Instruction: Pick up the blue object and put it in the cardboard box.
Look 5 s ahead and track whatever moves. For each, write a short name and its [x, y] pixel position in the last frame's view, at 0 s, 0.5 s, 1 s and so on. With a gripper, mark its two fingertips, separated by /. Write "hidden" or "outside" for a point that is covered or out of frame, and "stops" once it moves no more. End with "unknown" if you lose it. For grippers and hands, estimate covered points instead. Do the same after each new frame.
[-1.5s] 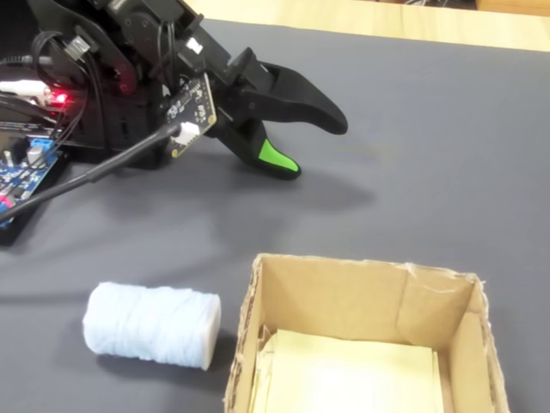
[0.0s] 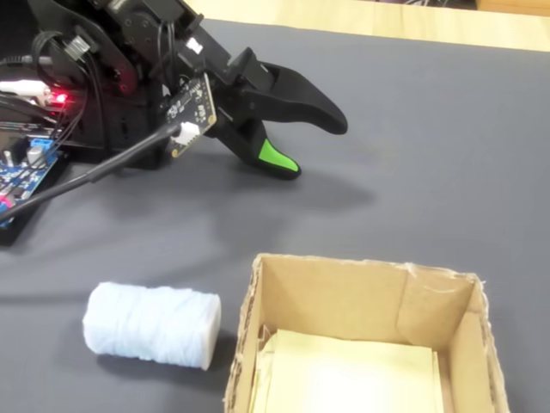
light blue spool of thread: [152, 325] [152, 325] [152, 325] [152, 325] [152, 325] [152, 325] [152, 325] [152, 325] [148, 327] [148, 323] [188, 287]
black robot gripper: [343, 129]/[297, 174] [343, 129]/[297, 174] [343, 132]/[298, 175] [339, 148]/[301, 182] [316, 176]/[293, 190] [267, 206]/[258, 202] [221, 257]/[219, 240] [182, 304]/[186, 276] [175, 341]/[178, 307] [173, 363]/[176, 328] [227, 311]/[222, 297]

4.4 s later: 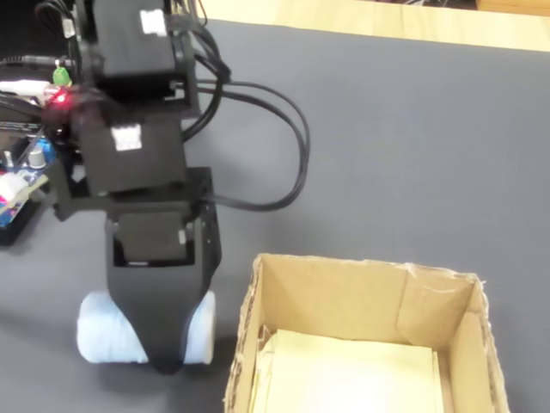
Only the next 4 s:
light blue spool of thread: [146, 328] [156, 305] [320, 212] [397, 357] [419, 386] [432, 403] stops
black robot gripper: [168, 370]/[172, 331] [190, 336]/[191, 315] [373, 213]/[345, 225] [405, 260]/[376, 274] [445, 144]/[403, 190] [437, 76]/[389, 139] [367, 99]/[324, 153] [345, 119]/[299, 165] [345, 120]/[298, 166]

